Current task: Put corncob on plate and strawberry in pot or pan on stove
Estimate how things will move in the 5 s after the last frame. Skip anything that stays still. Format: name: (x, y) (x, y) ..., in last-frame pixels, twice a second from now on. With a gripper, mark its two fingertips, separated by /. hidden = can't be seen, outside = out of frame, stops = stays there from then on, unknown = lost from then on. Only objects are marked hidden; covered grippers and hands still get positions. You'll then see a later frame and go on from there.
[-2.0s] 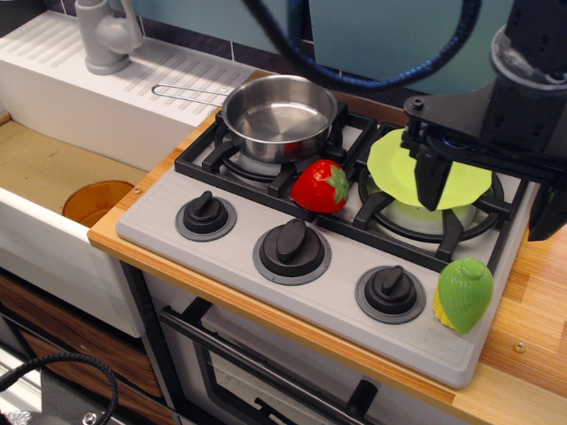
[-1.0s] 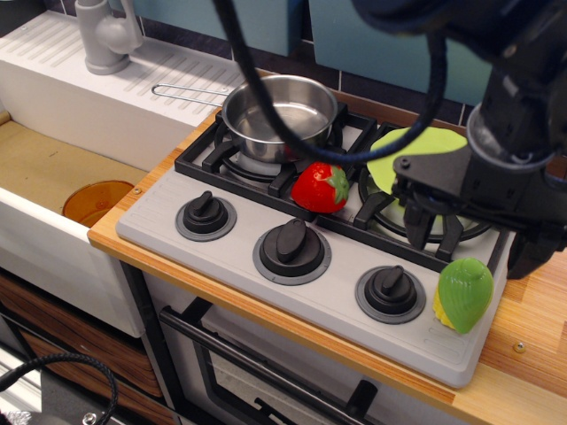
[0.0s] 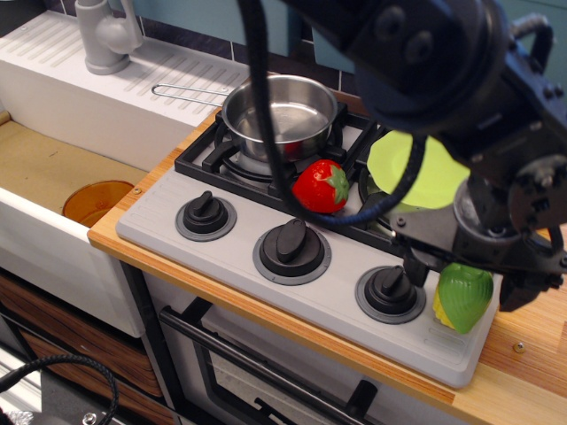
green and yellow toy corncob: (463, 295) (469, 296) (478, 287) (463, 183) (441, 134) (438, 138) (440, 170) stops
black robot gripper: (416, 286)/(506, 310) (430, 302)/(502, 323) (438, 290)/(511, 313) (423, 187)/(495, 211) (408, 144)/(471, 163) (406, 144)/(467, 162) (400, 158)/(474, 177) (400, 163)/(479, 187) (405, 120)/(493, 146) (402, 115)/(490, 141) (379, 102)/(463, 131)

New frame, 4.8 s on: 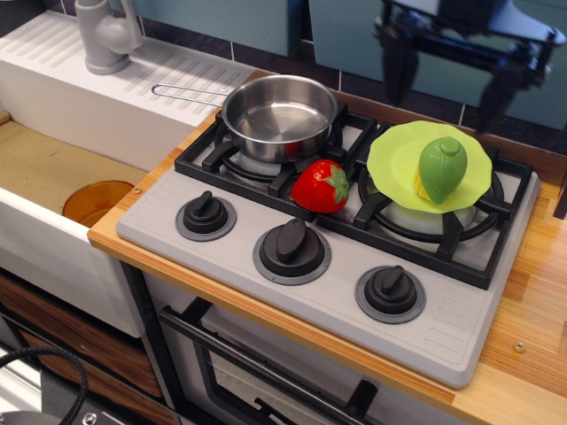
red toy strawberry: (321, 187) (321, 187) (321, 187) (321, 187) (322, 187) (326, 189) (330, 192) (329, 203) (329, 116) (312, 43) (299, 72)
black robot gripper: (393, 105)/(481, 133) (357, 97)/(436, 128) (328, 111)/(401, 142) (304, 134)/(372, 163) (299, 164)/(364, 191) (299, 181)/(363, 208) (298, 190)/(363, 215) (293, 201)/(362, 227) (294, 116)/(363, 142) (281, 44)/(340, 66) (271, 72)/(327, 92)

